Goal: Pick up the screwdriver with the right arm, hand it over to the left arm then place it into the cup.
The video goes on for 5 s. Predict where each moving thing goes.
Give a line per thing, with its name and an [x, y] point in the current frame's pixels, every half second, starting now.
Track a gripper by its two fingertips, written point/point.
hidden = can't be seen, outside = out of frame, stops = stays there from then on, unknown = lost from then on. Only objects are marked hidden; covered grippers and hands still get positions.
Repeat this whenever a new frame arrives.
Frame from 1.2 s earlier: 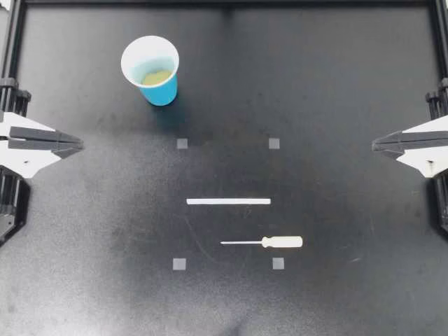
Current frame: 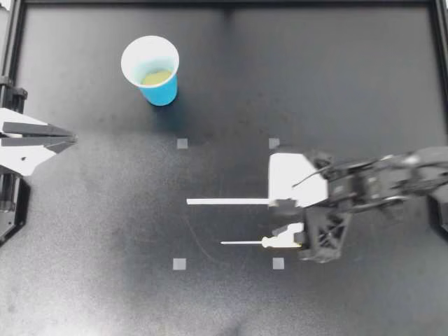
yellow-handled screwdriver: [262, 242] [262, 242] [262, 242] [262, 242] [251, 238] [234, 192] [212, 172] [208, 167] [203, 167] [176, 128] [146, 69]
robot's left gripper: [65, 136]/[64, 142] [65, 136]/[65, 143] [65, 136]/[65, 143] [64, 136]/[64, 143] [105, 148]/[104, 155] [159, 127]/[159, 173] [192, 131]/[191, 177] [192, 149]/[191, 167] [192, 155]/[192, 159] [171, 121]/[171, 125] [119, 29]/[122, 32]
robot's right gripper: [276, 240]/[276, 198] [271, 255]/[271, 217] [269, 254]/[268, 226] [271, 247]/[270, 236] [257, 238]/[257, 227] [241, 196]/[241, 185] [216, 178]/[216, 166] [212, 169]/[213, 157] [211, 173]/[212, 152] [232, 168]/[236, 118] [273, 158]/[275, 107]

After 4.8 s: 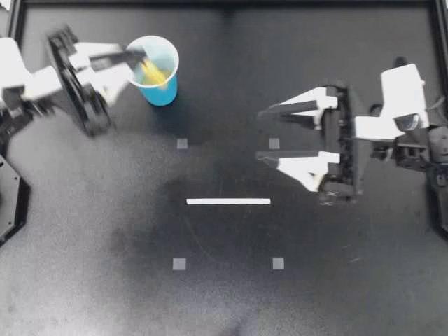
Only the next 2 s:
yellow-handled screwdriver: [145, 67] [148, 72] [150, 77] [153, 81] [155, 81]
robot's left gripper: [131, 50]/[133, 54] [133, 41]/[135, 44] [132, 32]/[147, 54] [128, 28]/[147, 60] [164, 106]/[168, 150]
robot's right gripper: [268, 160]/[270, 108] [273, 157]/[276, 106] [273, 157]/[276, 106] [274, 157]/[276, 106] [279, 157]/[281, 106]

